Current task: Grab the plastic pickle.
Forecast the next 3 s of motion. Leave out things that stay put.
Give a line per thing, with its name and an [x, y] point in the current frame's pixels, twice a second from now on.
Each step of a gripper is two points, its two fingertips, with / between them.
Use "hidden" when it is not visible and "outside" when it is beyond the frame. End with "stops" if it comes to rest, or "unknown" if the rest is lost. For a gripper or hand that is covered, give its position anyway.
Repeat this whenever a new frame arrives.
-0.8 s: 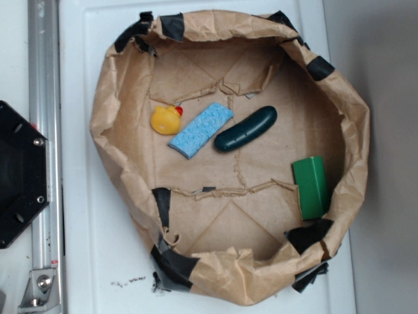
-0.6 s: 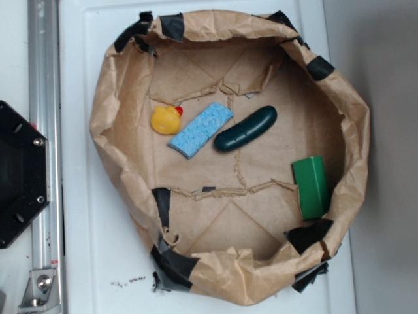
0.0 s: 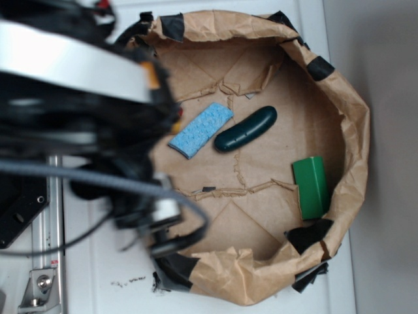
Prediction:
dark green plastic pickle: [246, 130] [246, 130] [244, 129] [236, 131] [231, 115] [233, 109] [234, 122]
black robot gripper: [157, 195]/[145, 131] [237, 165]/[224, 111] [257, 152]/[243, 108] [247, 147]/[241, 116] [238, 133]/[244, 101] [240, 130]/[247, 94] [243, 144]/[251, 105]

